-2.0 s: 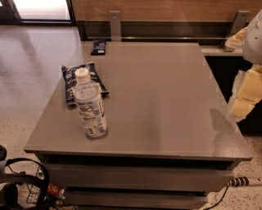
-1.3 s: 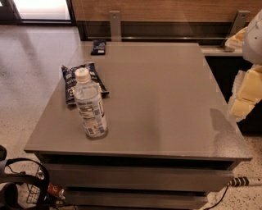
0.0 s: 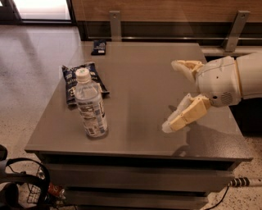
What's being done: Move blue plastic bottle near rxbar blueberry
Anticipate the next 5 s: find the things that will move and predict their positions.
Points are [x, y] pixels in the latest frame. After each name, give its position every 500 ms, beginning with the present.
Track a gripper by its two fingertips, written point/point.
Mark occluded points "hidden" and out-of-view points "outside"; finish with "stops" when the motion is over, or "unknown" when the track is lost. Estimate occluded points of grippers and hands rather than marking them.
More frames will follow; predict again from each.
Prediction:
clear plastic water bottle: [90, 105] [90, 105] [90, 105] [90, 105] [90, 105] [90, 105] [90, 106] [86, 110] [84, 110] [87, 101] [95, 72]
robot gripper: [172, 64]/[164, 129] [154, 59]/[148, 123] [139, 64]/[133, 126] [120, 70]/[114, 131] [102, 77]/[97, 137] [90, 85]/[87, 140] [85, 91]/[79, 133] [84, 98]/[76, 124] [82, 98]/[75, 124] [85, 90]/[77, 114] [93, 63]/[86, 83]

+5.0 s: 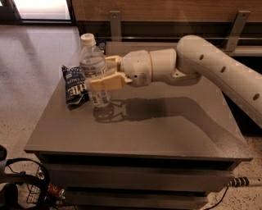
clear plastic water bottle: [95, 72] [103, 51] [111, 30] [117, 15] [119, 12] [124, 19] [127, 23] [126, 25] [123, 28] [120, 30] [118, 31]
robot gripper: [93, 63]/[86, 83] [100, 43]/[93, 59] [107, 24]/[101, 35] [113, 10]/[107, 18] [115, 7]/[108, 15] [119, 14]/[113, 21] [123, 20]/[117, 26] [122, 22]/[116, 27] [119, 24]/[113, 30] [116, 26]/[110, 32] [115, 27]/[109, 33]

